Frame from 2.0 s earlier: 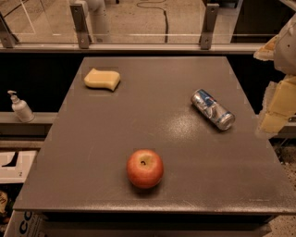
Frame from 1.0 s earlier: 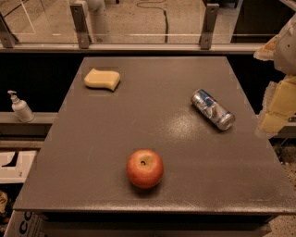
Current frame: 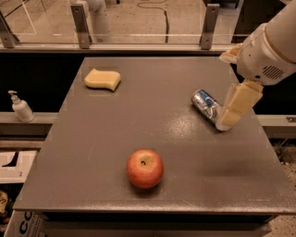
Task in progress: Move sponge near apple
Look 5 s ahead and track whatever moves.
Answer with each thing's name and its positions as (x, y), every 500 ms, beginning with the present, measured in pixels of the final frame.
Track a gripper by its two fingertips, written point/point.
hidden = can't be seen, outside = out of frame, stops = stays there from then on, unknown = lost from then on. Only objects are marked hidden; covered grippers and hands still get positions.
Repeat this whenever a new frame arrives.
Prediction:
robot gripper with yellow fingers: (222, 127)/(221, 58) (190, 117)/(195, 56) (160, 108)/(171, 55) (141, 107)/(154, 56) (134, 111)/(146, 58) (122, 104)/(137, 53) (113, 95)/(130, 49) (108, 93)/(128, 51) (103, 93)/(123, 53) (98, 93)/(120, 56) (96, 95)/(117, 60)

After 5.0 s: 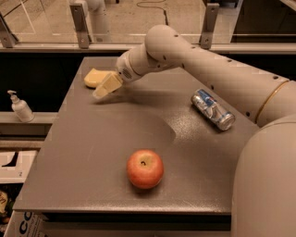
yellow sponge: (102, 80) (101, 80) (100, 81) (102, 77) (106, 71) (116, 73) (125, 75) (140, 86) (156, 98) (167, 113) (171, 127)
robot gripper with yellow fingers: (96, 95)/(117, 60) (98, 89)/(111, 67) (99, 84)/(106, 72) (101, 79)/(105, 70) (106, 73)/(111, 63) (115, 76)/(120, 64) (125, 79)/(130, 65) (140, 91)/(145, 75) (157, 104)/(162, 87) (168, 120)/(173, 101) (173, 134)/(177, 115)

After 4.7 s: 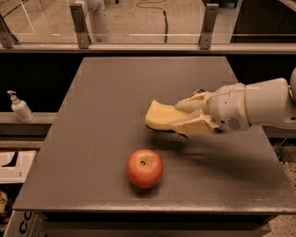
yellow sponge: (170, 118) (171, 131) (171, 144) (170, 153) (171, 154) (170, 158) (169, 162) (167, 164) (167, 162) (168, 160) (170, 160)
red apple: (145, 169) (145, 169) (142, 174) (139, 180) (139, 180) (138, 181) (137, 183) (135, 185) stops
robot gripper with yellow fingers: (170, 125)/(175, 106) (174, 139)/(178, 119) (174, 153)/(178, 132) (173, 162)/(177, 141) (173, 163)/(177, 142) (173, 168)/(176, 145) (171, 171)/(175, 148) (169, 173)/(173, 150) (168, 172)/(173, 146) (172, 186)/(183, 132) (180, 199)/(193, 120)

